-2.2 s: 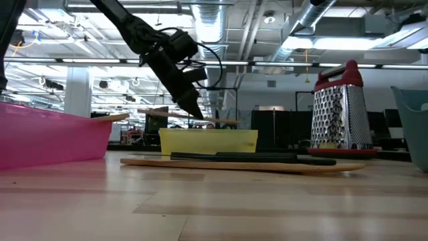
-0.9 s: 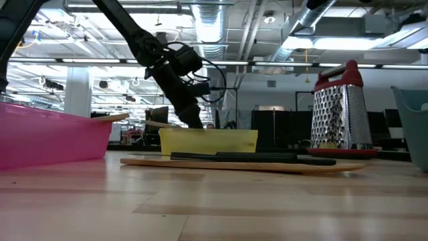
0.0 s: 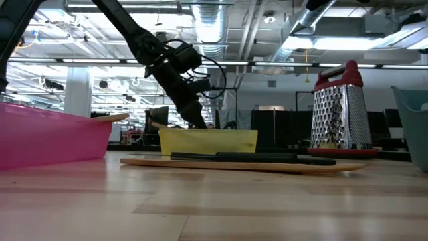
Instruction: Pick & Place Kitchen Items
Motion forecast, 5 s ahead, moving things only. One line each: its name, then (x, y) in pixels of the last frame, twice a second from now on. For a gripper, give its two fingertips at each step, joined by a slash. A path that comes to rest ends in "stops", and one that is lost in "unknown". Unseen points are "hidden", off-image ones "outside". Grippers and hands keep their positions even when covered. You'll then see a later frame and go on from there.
slim black-handled knife: (215, 156) (215, 156) (215, 156) (215, 156) (215, 156) (215, 156) (220, 158) (219, 157) (218, 94) (185, 26) hidden
robot's left gripper: (205, 126)/(207, 129) (215, 22)/(212, 13) (187, 4)/outside (250, 84)/(248, 76) (272, 123)/(279, 124) (266, 158)/(275, 161) (268, 160)/(274, 160) (270, 159)/(272, 159) (274, 94)/(276, 91) (233, 24)/(234, 20) outside
robot's right gripper: outside/(303, 9) outside/(303, 9) outside/(303, 6) outside/(305, 2) outside outside outside outside outside outside outside

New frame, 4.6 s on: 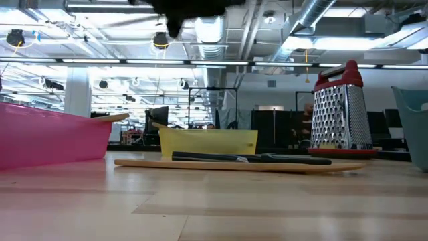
slim black-handled knife: (177, 13) hidden hidden hidden hidden hidden hidden (151, 6) (158, 7) (169, 15) (177, 23)
robot's left gripper: (222, 4)/outside outside outside outside outside outside outside outside outside outside (210, 1)/outside
robot's right gripper: outside outside outside outside outside outside outside/(266, 6) outside/(248, 1) outside outside/(225, 17) outside/(217, 15)

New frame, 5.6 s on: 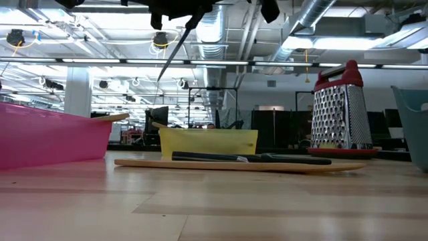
robot's left gripper: (211, 3)/outside (211, 3)/outside (206, 22)/(213, 1) (206, 21)/(213, 1) (206, 20)/(213, 0) (206, 20)/(212, 1) (206, 20)/(212, 1) (206, 20)/(212, 1) (210, 16)/outside (212, 54)/(206, 35) (217, 118)/(214, 113)
robot's right gripper: outside/(206, 3) outside/(209, 4) outside/(273, 3) (395, 11)/(398, 14) outside outside outside outside outside outside/(427, 21) outside

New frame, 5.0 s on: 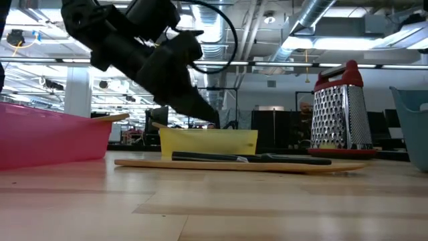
broad black-handled knife: (235, 157) (235, 157) (237, 157) (239, 127) hidden hidden hidden hidden (190, 9) (196, 5) (202, 1)
black knife with steel end cap: (265, 159) (265, 159) (265, 159) (259, 143) (261, 157) stops
robot's left gripper: (217, 118)/(214, 113) (210, 155)/(204, 158) (208, 163)/(206, 165) (211, 130)/(211, 130) outside outside outside outside (168, 19)/(171, 19) (183, 4)/(185, 0) (184, 3)/outside
robot's right gripper: outside outside outside outside outside outside/(385, 5) outside/(382, 4) outside/(381, 1) outside/(336, 11) (262, 9)/(277, 26) outside/(233, 19)

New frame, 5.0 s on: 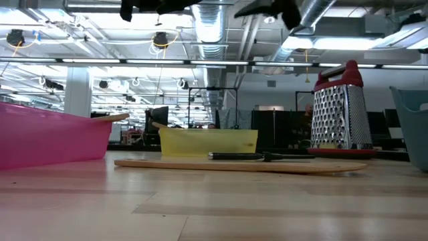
broad black-handled knife: (202, 1) (209, 3) (213, 4) (203, 4) (203, 5) hidden hidden (419, 9) hidden hidden hidden
robot's left gripper: (184, 3)/outside (189, 14)/(192, 11) (191, 14)/(194, 11) (193, 12)/(196, 9) (195, 12)/(200, 5) (193, 1)/outside outside stops
robot's right gripper: outside/(233, 19) outside/(205, 23) (190, 1)/(205, 25) (191, 5)/(195, 12) outside outside outside/(399, 1) outside outside outside outside

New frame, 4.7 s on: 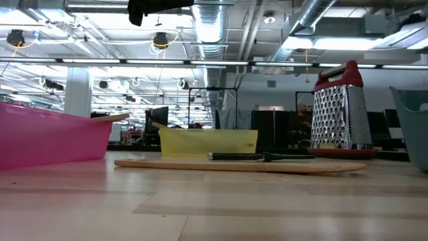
robot's right gripper: outside outside outside outside outside outside outside outside outside outside (260, 32)/(264, 49)

